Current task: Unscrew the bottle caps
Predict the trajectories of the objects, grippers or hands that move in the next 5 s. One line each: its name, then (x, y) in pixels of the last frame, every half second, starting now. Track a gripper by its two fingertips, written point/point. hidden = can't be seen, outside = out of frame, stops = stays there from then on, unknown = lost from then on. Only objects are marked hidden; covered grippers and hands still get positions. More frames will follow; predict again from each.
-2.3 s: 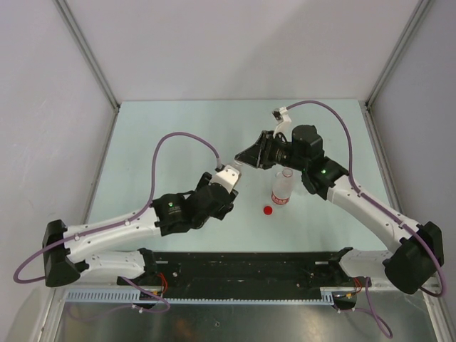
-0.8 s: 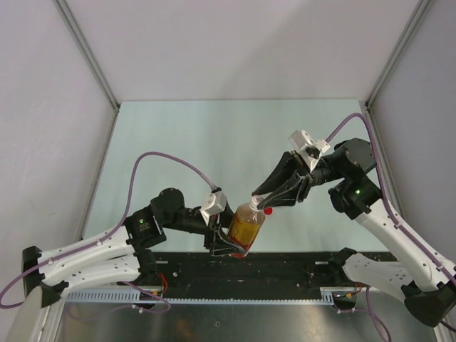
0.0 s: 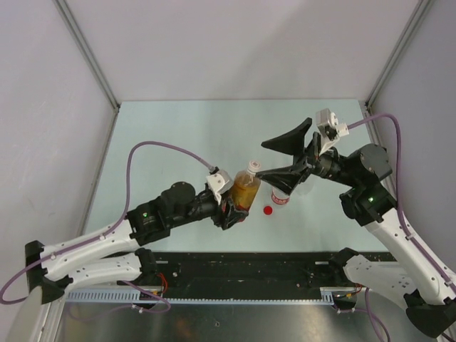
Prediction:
amber tea bottle: (244, 191) (232, 180) (233, 181) (232, 182) (233, 184) (238, 193) (246, 213) (250, 225) (241, 209) (231, 190) (230, 187)
white bottle cap: (254, 166) (241, 158) (244, 158) (242, 160) (242, 161) (247, 169) (257, 189) (265, 203) (252, 188) (238, 168) (239, 164)
robot's left gripper: (238, 197)/(248, 213) (219, 190)/(234, 201) (216, 190)/(232, 201) (216, 190)/(231, 201) (216, 190)/(232, 201) (228, 197)/(241, 211) (245, 216)/(250, 236) (252, 229)/(252, 250) (241, 213)/(245, 234) (226, 193)/(238, 208) (216, 188)/(232, 199)
robot's right gripper: (256, 171)/(262, 143) (249, 144)/(263, 137) (240, 150)/(254, 145) (236, 159)/(246, 156) (238, 160)/(242, 158) (240, 170)/(242, 164) (253, 194)/(250, 185) (262, 211)/(254, 197) (262, 198)/(252, 167) (256, 174)/(256, 148) (245, 151)/(258, 142)

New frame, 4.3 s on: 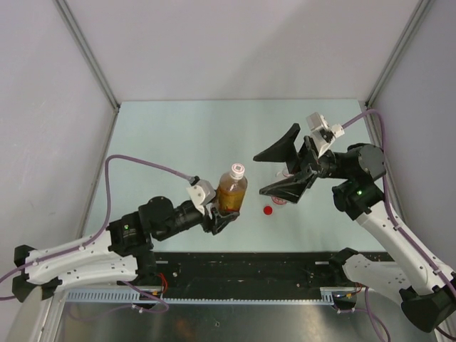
amber tea bottle: (231, 192) (230, 188) (229, 184) (229, 182) (232, 185) (240, 197) (245, 222) (236, 213) (219, 185) (209, 181) (214, 185)
white bottle cap: (237, 170) (238, 166) (240, 162) (240, 160) (242, 160) (248, 157) (249, 157) (247, 159) (240, 177) (238, 189) (230, 194)
robot's left gripper: (229, 195)/(239, 212) (220, 190)/(235, 202) (214, 188)/(230, 198) (213, 189)/(229, 200) (217, 192)/(232, 204) (231, 202)/(242, 217) (248, 224)/(248, 246) (237, 211)/(243, 231) (209, 189)/(224, 198) (201, 195)/(217, 201) (203, 197)/(219, 204)
robot's right gripper: (260, 188)/(254, 157) (250, 152)/(259, 138) (236, 155)/(250, 150) (239, 155)/(243, 153) (241, 156)/(244, 154) (247, 156)/(248, 152) (249, 155)/(250, 152) (243, 158)/(246, 155) (234, 178)/(238, 176) (238, 187)/(248, 182) (235, 177)/(252, 168)

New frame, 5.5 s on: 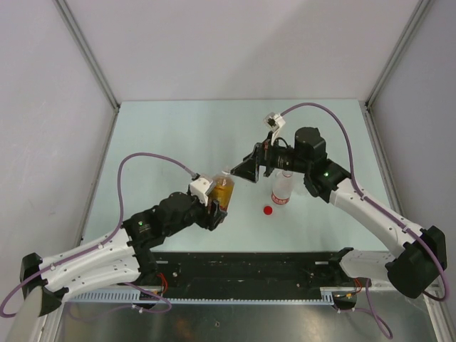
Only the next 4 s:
amber tea bottle: (222, 192) (227, 197) (229, 197) (236, 199) (239, 196) stops
robot's left gripper: (212, 202)/(226, 212) (221, 203)/(233, 215) (219, 200)/(236, 218) (213, 194)/(232, 212) (209, 191)/(228, 208) (210, 192)/(229, 209) (210, 191)/(229, 209) (211, 192)/(230, 209) (190, 189)/(212, 195)
robot's right gripper: (231, 171)/(243, 160) (225, 173)/(229, 167) (225, 173)/(227, 170) (229, 177)/(232, 172) (232, 173)/(237, 169) (234, 174)/(239, 170) (226, 178)/(246, 163) (235, 164)/(256, 149) (278, 141)/(300, 136)

